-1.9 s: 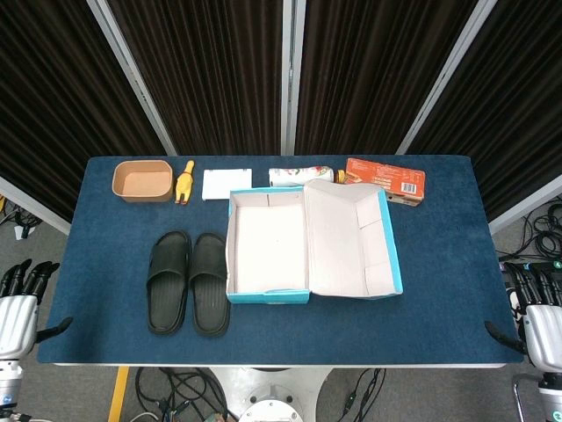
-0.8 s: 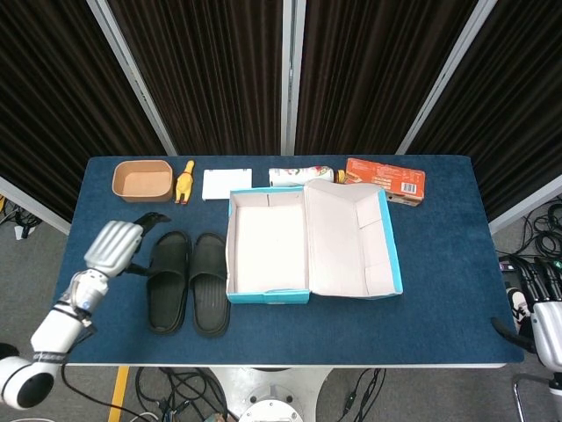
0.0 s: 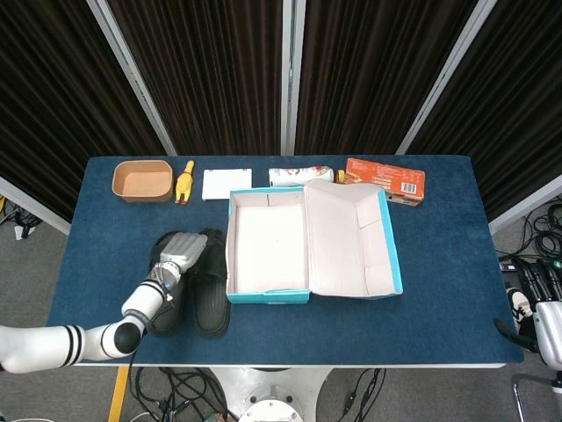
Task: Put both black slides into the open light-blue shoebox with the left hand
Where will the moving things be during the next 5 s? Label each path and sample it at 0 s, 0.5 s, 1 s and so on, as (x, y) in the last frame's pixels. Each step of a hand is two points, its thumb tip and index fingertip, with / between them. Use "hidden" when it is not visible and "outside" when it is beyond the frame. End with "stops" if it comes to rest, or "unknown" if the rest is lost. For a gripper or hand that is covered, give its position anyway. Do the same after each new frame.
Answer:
black slide sandal: (210, 284) (210, 284) (208, 278) (200, 261) (207, 229) (257, 218) (273, 225) (274, 231) (280, 239) (283, 245) (285, 247)
left robot hand: (201, 271)/(221, 239) (202, 271)/(217, 242) (198, 266)/(211, 237) (185, 251)/(198, 219) (190, 222)/(202, 184) (242, 210)/(250, 174) (260, 218)/(267, 181) (260, 228)/(270, 189) (266, 236)/(276, 200) (270, 241)/(281, 204) (269, 247)/(282, 199)
right robot hand: (493, 319)/(515, 262) (495, 320)/(515, 262) (495, 318)/(515, 261) (495, 317)/(515, 260) (495, 314)/(514, 256) (497, 310)/(514, 251) stops

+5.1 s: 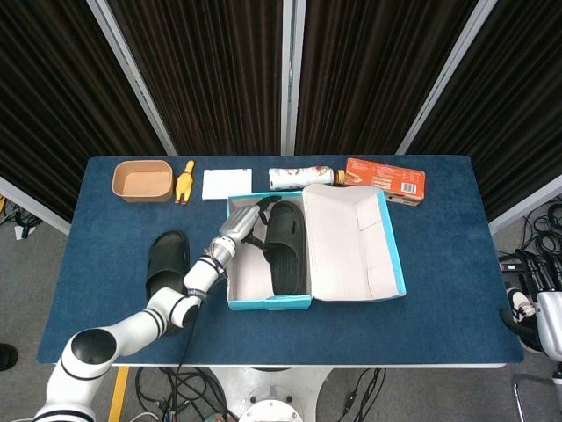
black slide sandal: (168, 282) (168, 282) (168, 282) (168, 282) (169, 272) (172, 246) (238, 222) (251, 227) (253, 240) (252, 247) (253, 248)
left robot hand: (269, 249)/(282, 198) (255, 244)/(259, 189) (167, 261)/(174, 206) (165, 282)/(173, 238) (163, 269)/(167, 233) (159, 241)/(155, 207) (225, 218)/(225, 180) (240, 228)/(244, 186) (244, 240)/(248, 202) (241, 248)/(247, 210) (241, 254)/(247, 209)

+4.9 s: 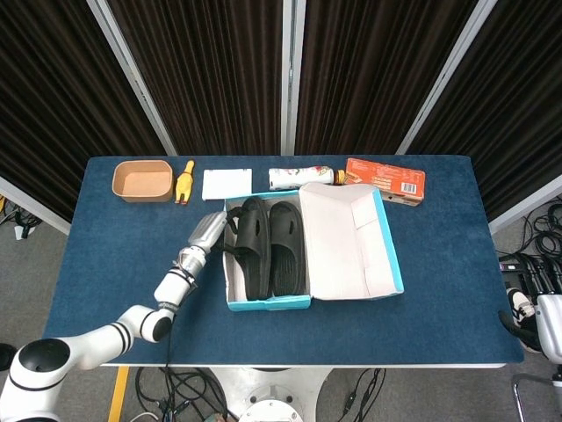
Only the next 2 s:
left robot hand: (241, 254)/(248, 211) (241, 254)/(246, 201) (242, 248)/(248, 195) (247, 254)/(258, 207) (246, 252)/(259, 208)

